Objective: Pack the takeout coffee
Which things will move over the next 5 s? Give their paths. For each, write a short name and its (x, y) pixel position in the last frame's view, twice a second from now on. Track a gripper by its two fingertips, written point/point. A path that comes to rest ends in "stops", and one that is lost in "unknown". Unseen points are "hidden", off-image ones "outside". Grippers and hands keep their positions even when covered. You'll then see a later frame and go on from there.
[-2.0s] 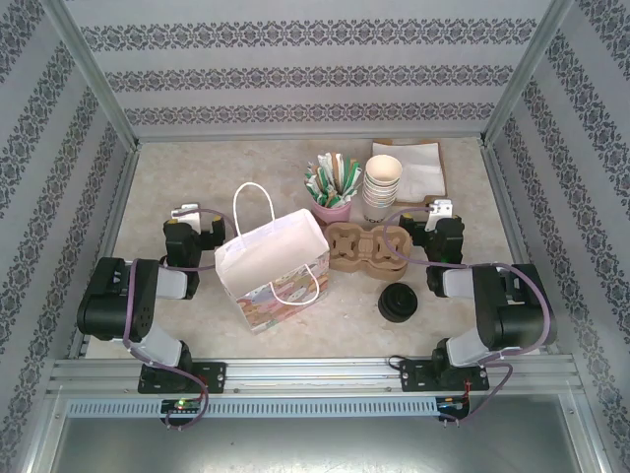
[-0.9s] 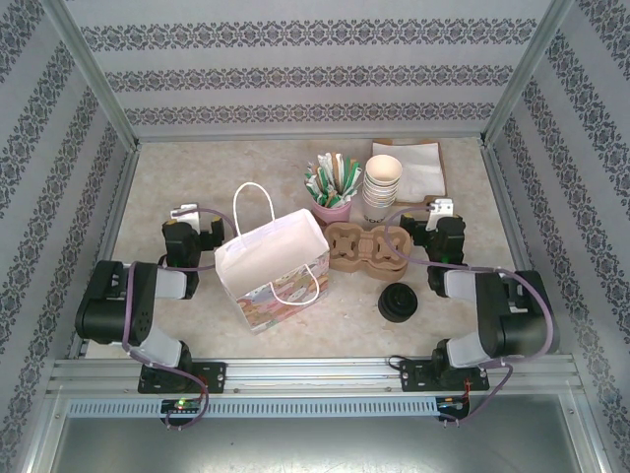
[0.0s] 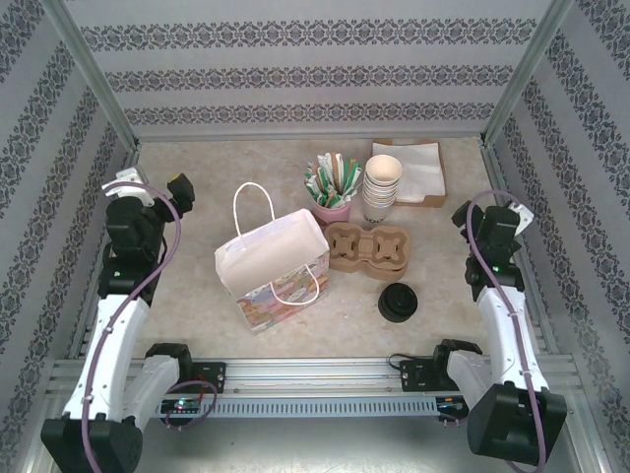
paper coffee cup: (382, 177) (382, 177) (382, 177) (382, 177) (382, 177) (382, 177) (382, 182) (381, 220) (380, 257) (365, 297) (354, 300)
robot's left gripper: (141, 190)/(178, 177) (180, 171)/(208, 170) (193, 175)/(216, 175) (212, 180)/(229, 179) (224, 183)/(240, 183) (236, 183)/(252, 185) (238, 179)/(255, 183) (238, 170)/(258, 174) (293, 184)/(310, 194) (293, 201)/(315, 212) (284, 200)/(308, 212)
robot's right gripper: (471, 209)/(499, 235) (448, 177)/(471, 192) (407, 166)/(420, 176) (398, 170)/(407, 177) (399, 172)/(404, 176) (400, 174)/(402, 175) (403, 167)/(403, 168) (425, 137)/(425, 138) (423, 212)/(424, 212) (386, 287)/(387, 287) (373, 292)/(374, 292)

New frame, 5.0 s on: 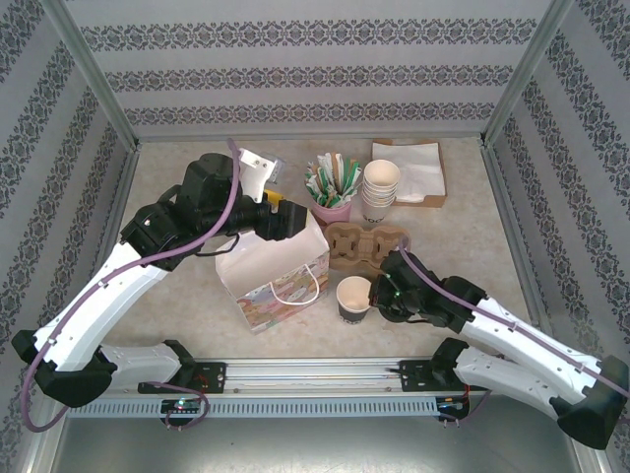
black cup lid: (399, 300) (399, 300) (399, 300) (399, 300) (399, 300) (399, 300) (399, 300) (399, 300) (399, 300) (396, 298) (384, 290)
robot's right gripper: (373, 292)/(373, 292) (371, 290)/(372, 290) (369, 288)/(384, 290) (392, 279)/(418, 288) (393, 290)/(420, 302) (390, 292)/(418, 304) (388, 291)/(416, 304) (388, 291)/(414, 303) (388, 292)/(414, 303) (392, 292)/(415, 303) (395, 276)/(418, 284)

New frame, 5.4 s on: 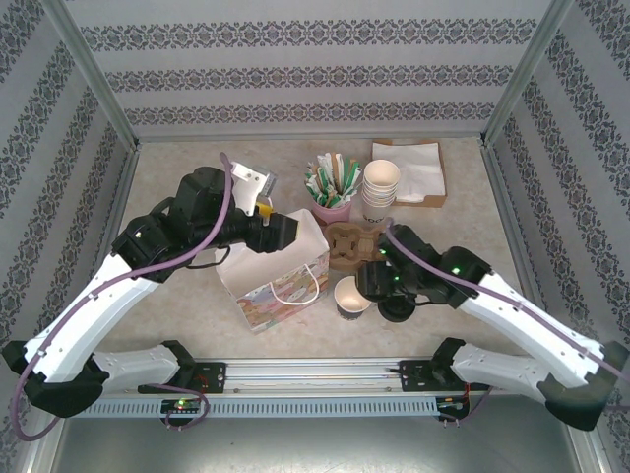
black cup lid: (374, 283) (362, 286) (352, 288) (352, 290) (352, 292) (350, 293) (346, 293) (343, 293) (342, 293) (346, 293) (363, 296)
robot's right gripper: (365, 279)/(390, 278) (349, 290)/(373, 285) (343, 288)/(367, 282) (343, 291)/(367, 285) (342, 294)/(367, 287) (339, 293)/(364, 287) (337, 295)/(362, 290) (335, 295)/(359, 291) (335, 295)/(359, 291) (337, 293)/(362, 290) (354, 295)/(381, 293)

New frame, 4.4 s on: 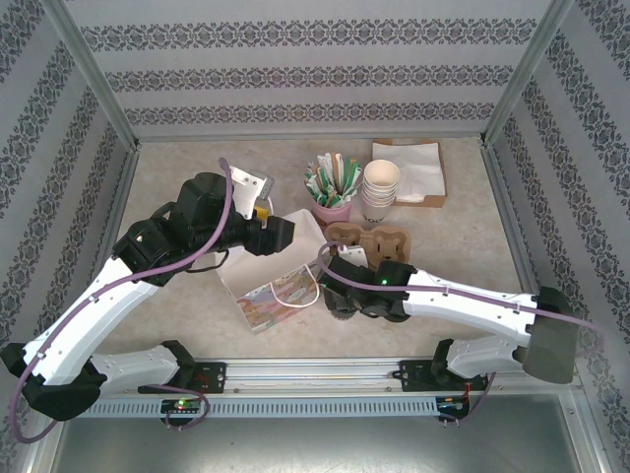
paper coffee cup: (342, 299) (361, 301) (369, 303) stops
black cup lid: (342, 293) (361, 296) (369, 297) stops
robot's left gripper: (270, 215)/(294, 227) (270, 215)/(294, 227) (271, 215)/(294, 227) (272, 216)/(295, 227) (265, 214)/(290, 225) (232, 218)/(257, 231) (217, 221)/(245, 236) (213, 219)/(242, 235) stops
robot's right gripper: (336, 294)/(360, 291) (354, 294)/(380, 293) (360, 299)/(392, 296) (360, 295)/(393, 292) (366, 266)/(391, 253) (380, 264)/(385, 244) (369, 254)/(371, 236) (366, 255)/(368, 237) stops

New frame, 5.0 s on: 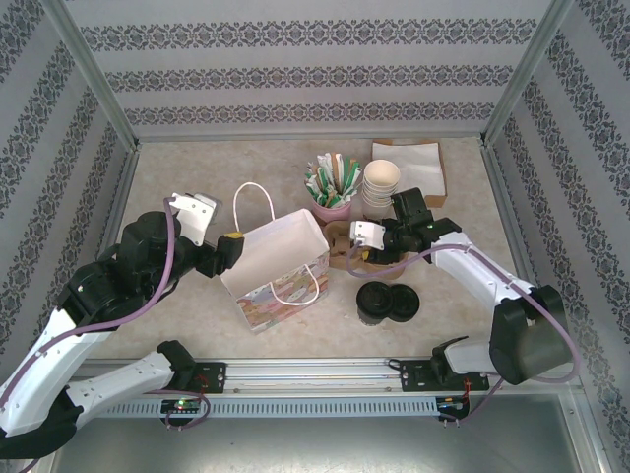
robot's left gripper: (211, 220)/(240, 235) (206, 221)/(235, 235) (192, 230)/(223, 241) (189, 242)/(221, 251) (187, 245)/(220, 253) (187, 245)/(220, 254) (187, 245)/(220, 254) (187, 245)/(220, 254) (186, 248)/(224, 254) (191, 255)/(223, 255) (209, 266)/(231, 265)

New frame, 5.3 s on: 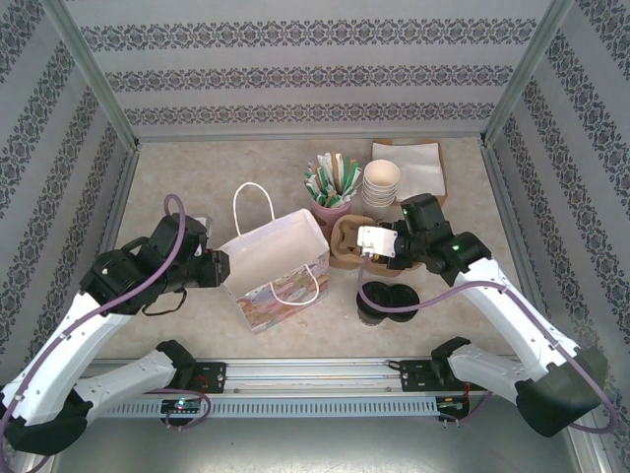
brown pulp cup carrier: (374, 243) (377, 242) (380, 234) (375, 222) (347, 217) (301, 222) (289, 231) (278, 240) (269, 248) (271, 251) (272, 254)
robot's left gripper: (213, 264)/(225, 264) (220, 248)/(220, 248) (228, 232)/(228, 232) (230, 228)/(230, 228) (221, 214)/(242, 219) (193, 209)/(216, 208) (177, 224)/(200, 222) (174, 227)/(197, 224) (175, 232)/(198, 230) (182, 235)/(204, 233) (185, 233)/(206, 232)
robot's right gripper: (377, 250)/(379, 235) (379, 250)/(381, 235) (381, 245)/(386, 229) (379, 227)/(387, 212) (347, 230)/(354, 215) (288, 231)/(293, 216) (268, 236)/(273, 222) (266, 248)/(271, 235) (269, 254)/(274, 242) (270, 257)/(274, 246) (272, 260)/(276, 248)

